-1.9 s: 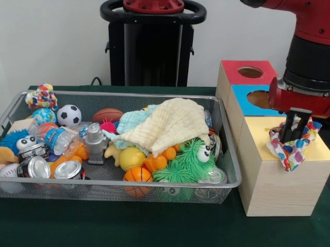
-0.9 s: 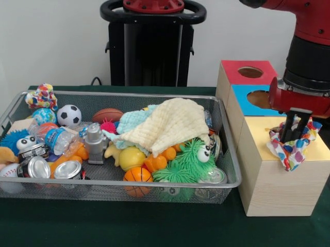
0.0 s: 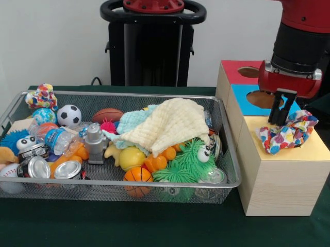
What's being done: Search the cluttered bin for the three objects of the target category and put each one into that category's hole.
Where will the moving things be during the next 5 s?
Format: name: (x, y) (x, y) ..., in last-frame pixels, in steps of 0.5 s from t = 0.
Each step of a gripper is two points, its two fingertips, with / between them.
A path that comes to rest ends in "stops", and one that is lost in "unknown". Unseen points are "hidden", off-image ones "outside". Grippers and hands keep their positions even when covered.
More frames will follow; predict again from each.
gripper: (273, 127)/(273, 127) (275, 120)/(275, 120) (276, 120)/(276, 120) (277, 119)/(277, 119) (281, 117)/(281, 117) (278, 109)/(278, 109) (283, 87)/(283, 87) (288, 77)/(288, 77) (296, 75)/(296, 75) (302, 76)/(302, 76) (302, 78)/(302, 78)

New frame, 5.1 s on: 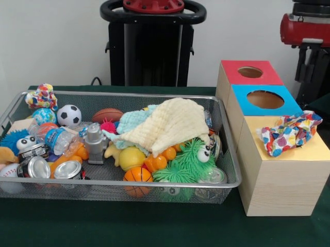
gripper: (299, 81)/(299, 81) (289, 87)/(289, 87) (278, 95)/(278, 95) (277, 106)/(277, 106) (296, 106)/(296, 106) (310, 99)/(310, 99) (308, 99)/(308, 99) (282, 105)/(282, 105) (283, 112)/(283, 112) (293, 112)/(293, 112) (297, 114)/(297, 114)

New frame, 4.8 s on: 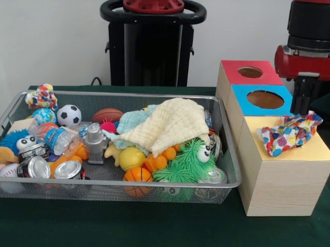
crumpled polka-dot paper: (290, 133) (290, 134) (290, 135) (288, 137) stops
gripper: (295, 113)/(295, 113) (297, 114)/(297, 114) (290, 123)/(290, 123) (289, 135)/(289, 135) (284, 156)/(284, 156) (286, 162)/(286, 162) (283, 160)/(283, 160) (278, 158)/(278, 158) (279, 160)/(279, 160) (279, 157)/(279, 157) (288, 133)/(288, 133)

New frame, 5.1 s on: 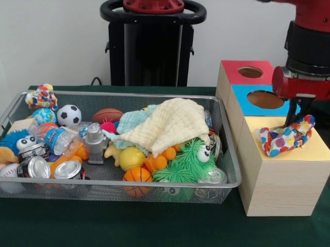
gripper: (290, 129)/(290, 129) (296, 121)/(296, 121) (296, 121)/(296, 121) (298, 112)/(298, 112) (310, 96)/(310, 96) (301, 103)/(301, 103) (294, 119)/(294, 119) (296, 123)/(296, 123) (308, 114)/(308, 114) (311, 103)/(311, 103) (298, 104)/(298, 104)

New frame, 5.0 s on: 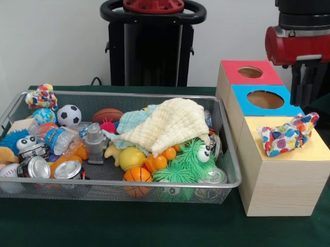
gripper: (298, 104)/(298, 104) (294, 114)/(294, 114) (294, 115)/(294, 115) (293, 117)/(293, 117) (297, 119)/(297, 119) (295, 131)/(295, 131) (285, 142)/(285, 142) (285, 144)/(285, 144) stops

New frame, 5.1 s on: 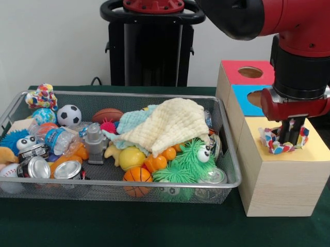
crumpled polka-dot paper: (285, 139) (285, 139) (285, 138) (287, 137) (286, 138) (288, 142) (289, 143) (290, 143) (289, 142) stops
gripper: (285, 146)/(285, 146) (286, 146)/(286, 146) (285, 145)/(285, 145) (284, 145)/(284, 145) (280, 145)/(280, 145) (278, 155)/(278, 155) (281, 161)/(281, 161) (282, 162)/(282, 162) (279, 158)/(279, 158) (279, 143)/(279, 143) (285, 120)/(285, 120)

